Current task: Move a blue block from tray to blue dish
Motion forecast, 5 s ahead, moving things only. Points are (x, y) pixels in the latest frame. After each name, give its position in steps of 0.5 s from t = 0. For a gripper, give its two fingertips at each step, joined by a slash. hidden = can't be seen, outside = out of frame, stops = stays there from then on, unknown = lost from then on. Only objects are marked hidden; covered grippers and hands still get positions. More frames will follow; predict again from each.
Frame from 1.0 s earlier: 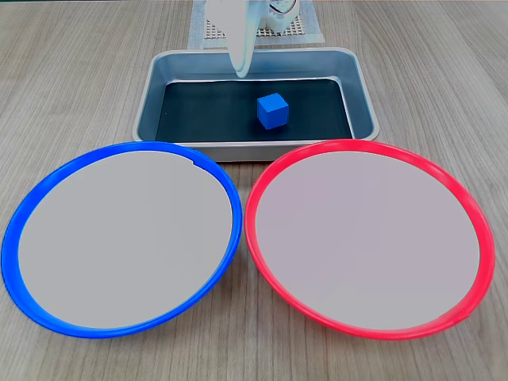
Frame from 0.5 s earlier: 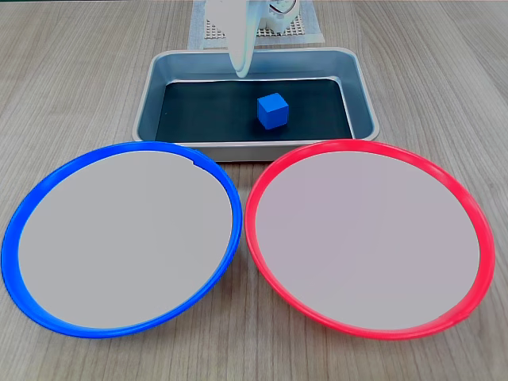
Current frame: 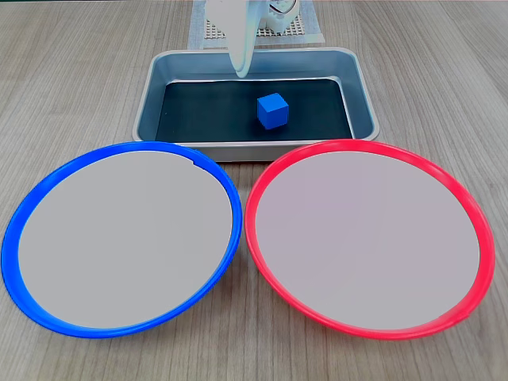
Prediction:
blue block: (272, 111) (272, 111) (272, 111) (272, 111) (272, 111) (203, 151) (134, 191) (109, 217) (149, 223) (157, 225) (157, 225)
white robot gripper: (243, 74)/(240, 76) (242, 74)/(240, 76) (236, 53)/(246, 49) (259, 77)/(291, 106) (258, 97)/(280, 122) (194, 136)/(203, 161) (130, 175)/(126, 199) (87, 187)/(70, 208) (75, 157)/(46, 172) outside (252, 76)/(252, 78)

